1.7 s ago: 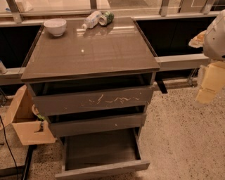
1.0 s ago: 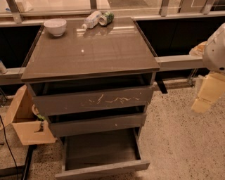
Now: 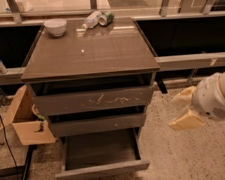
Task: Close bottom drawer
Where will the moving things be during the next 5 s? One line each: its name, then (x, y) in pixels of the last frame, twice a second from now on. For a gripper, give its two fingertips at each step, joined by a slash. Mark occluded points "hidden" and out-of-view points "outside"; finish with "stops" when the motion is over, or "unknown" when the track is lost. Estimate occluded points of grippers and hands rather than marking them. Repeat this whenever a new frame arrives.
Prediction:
robot gripper with yellow fingers: (170, 126)/(172, 102) (168, 125)/(169, 115) (165, 129)/(165, 123) (159, 135)/(159, 130) (151, 143)/(152, 138) (144, 151)/(144, 147) (140, 157)/(140, 152) (137, 161)/(137, 157) (133, 168)/(134, 164) (131, 174)/(131, 171) (129, 176)/(129, 174)

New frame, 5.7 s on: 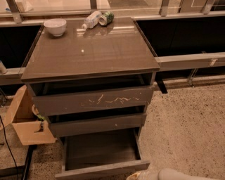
grey wooden drawer: (102, 153) (102, 153) (102, 153) (102, 153) (102, 153) (102, 153) (102, 153) (102, 153) (102, 153) (102, 151) (102, 149)
robot gripper with yellow fingers: (126, 179)/(127, 178) (123, 179)/(124, 179) (123, 179)/(123, 179) (121, 179)/(122, 179) (120, 179)/(121, 178) (119, 179)/(120, 177) (119, 178)/(120, 175) (118, 176)/(119, 174) (118, 175)/(118, 172) (118, 172)/(119, 170) (117, 169)/(118, 167)

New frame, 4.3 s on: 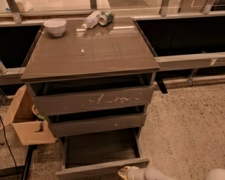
grey wooden drawer: (102, 152) (102, 149) (101, 147) (101, 145) (101, 142) (101, 139) (101, 136) (100, 134) (100, 131) stops
robot gripper with yellow fingers: (118, 173)/(119, 171) (117, 170)/(118, 168) (116, 167)/(117, 164) (115, 163)/(116, 161) (114, 159)/(115, 157) (113, 155)/(114, 153) (111, 152)/(112, 150) (109, 149)/(109, 147) (106, 146)/(107, 143) (107, 147)/(107, 145) (107, 149)/(108, 147)

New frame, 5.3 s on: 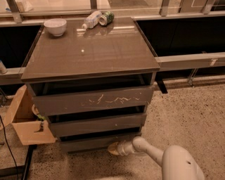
robot gripper with yellow fingers: (108, 150)/(108, 148) (111, 155)/(111, 153) (115, 161)/(115, 159) (114, 162)/(115, 159) (114, 162)/(115, 157) (114, 169)/(118, 151) (115, 173)/(121, 148) (122, 174)/(126, 147) (133, 173)/(136, 146) (144, 164)/(146, 136) (149, 158)/(153, 129)

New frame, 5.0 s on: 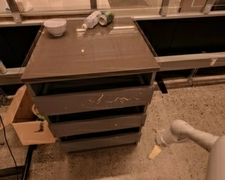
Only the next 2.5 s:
robot gripper with yellow fingers: (149, 158)/(153, 129) (154, 156)/(158, 126) (164, 149)/(167, 120) (172, 138)/(176, 108) (178, 129)/(186, 97) (182, 126)/(193, 93)

